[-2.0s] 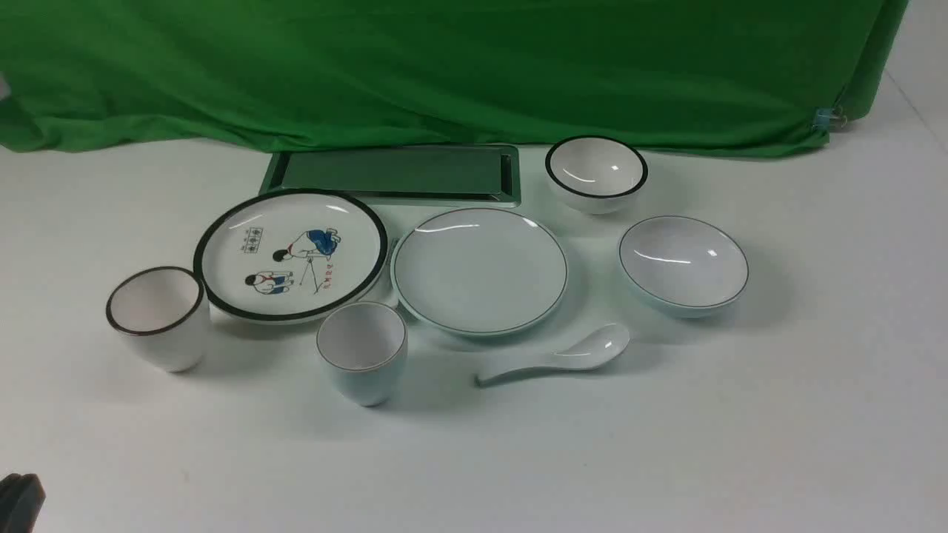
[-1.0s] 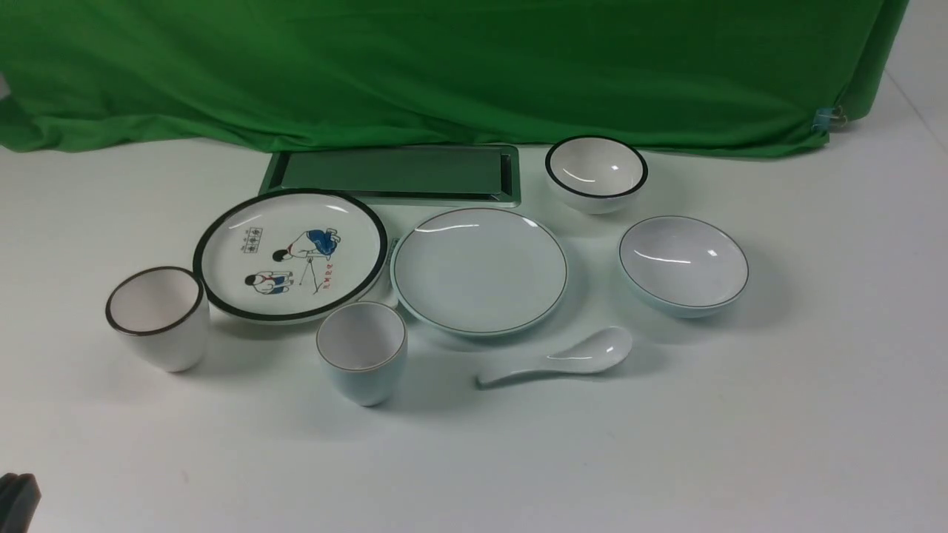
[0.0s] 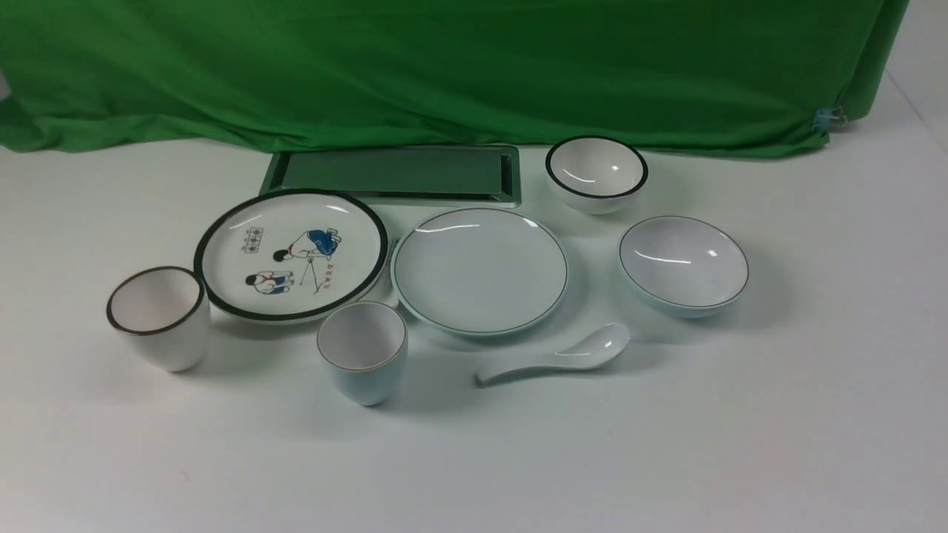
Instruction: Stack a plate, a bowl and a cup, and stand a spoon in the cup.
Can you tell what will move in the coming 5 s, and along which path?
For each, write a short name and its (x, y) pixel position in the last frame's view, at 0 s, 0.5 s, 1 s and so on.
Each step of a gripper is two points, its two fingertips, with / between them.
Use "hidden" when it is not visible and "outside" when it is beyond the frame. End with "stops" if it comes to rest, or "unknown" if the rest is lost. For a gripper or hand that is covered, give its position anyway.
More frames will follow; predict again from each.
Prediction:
pale blue bowl: (683, 266) (683, 266) (680, 267) (663, 267) (585, 260) (507, 253) (476, 252) stops
pale blue cup: (361, 352) (361, 352) (361, 352) (361, 352) (361, 352) (361, 352) (361, 352) (409, 236) (465, 232) (480, 237) (480, 237)
robot's left gripper: outside (243, 187)/(244, 187) (72, 97)/(74, 97) (195, 332)/(196, 332) (232, 280)/(233, 280) (310, 322)/(322, 323) (310, 306)/(356, 323) (377, 240)/(380, 242) (447, 226)/(450, 228) (420, 150)/(453, 164) (212, 59)/(242, 71)
robot's right gripper: outside (912, 300)/(916, 299) (753, 240)/(797, 233) (708, 250)/(715, 249) (535, 198)/(541, 196) (513, 225)/(531, 219) (556, 204)/(586, 191) (565, 215)/(590, 201) (586, 210)/(610, 194) (610, 146)/(646, 122) (529, 352)/(545, 297)

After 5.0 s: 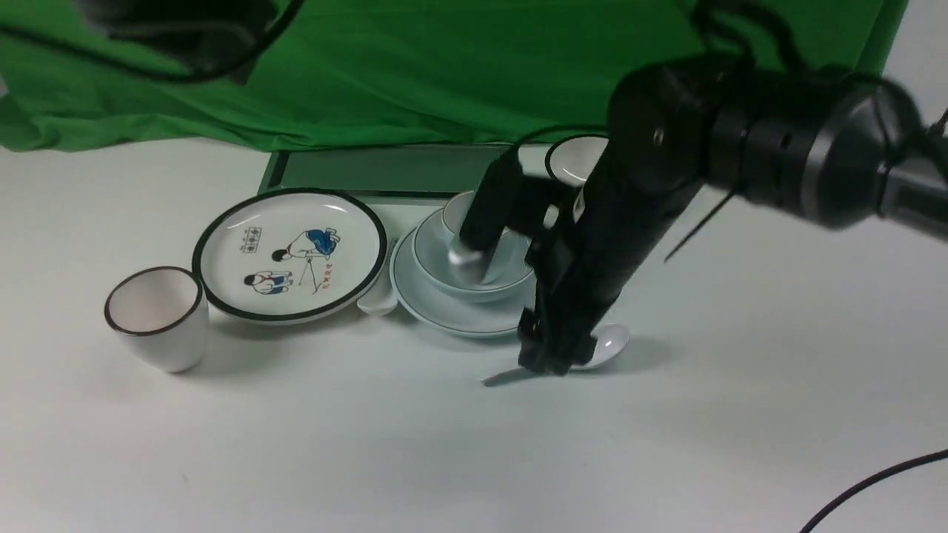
pale ceramic spoon: (561, 357) (561, 357) (518, 290) (474, 224) (461, 194) stops
robot's left gripper: (212, 59)/(242, 71) (64, 418)/(97, 432) (25, 339)/(64, 354) (73, 302)/(75, 303) (76, 302)/(77, 302) (73, 295)/(74, 295) (71, 295)/(72, 295) (70, 293)/(72, 294) (70, 294)/(71, 294) (70, 290)/(71, 291) (69, 284)/(71, 284)
robot's right gripper: (529, 352)/(545, 297) (513, 399)/(522, 343) (497, 370)/(501, 355) (390, 112)/(403, 101) (430, 141)/(456, 122) outside outside (918, 489)/(925, 486) outside outside outside

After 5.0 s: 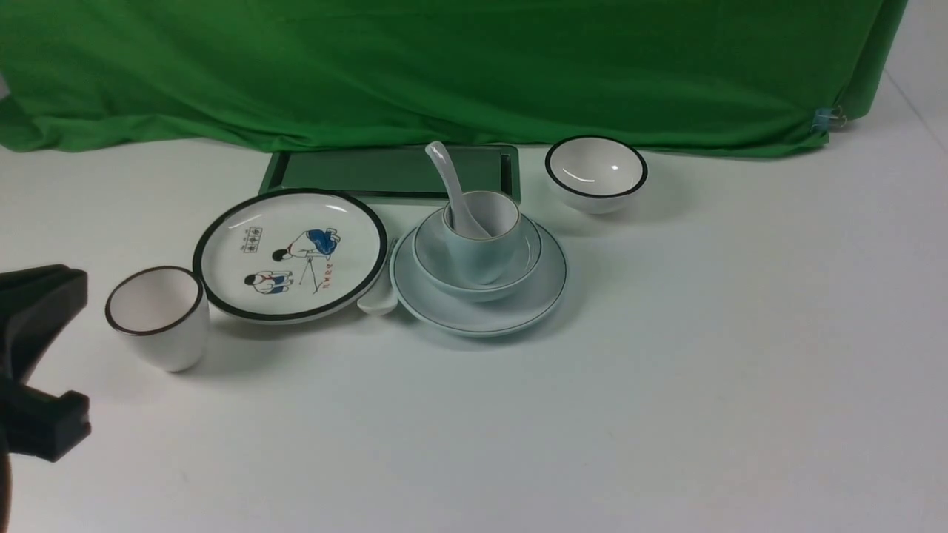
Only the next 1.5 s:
robot's left gripper: (69, 284)/(71, 284) (63, 435)/(65, 435) (95, 509)/(96, 509) (95, 510)/(96, 510)

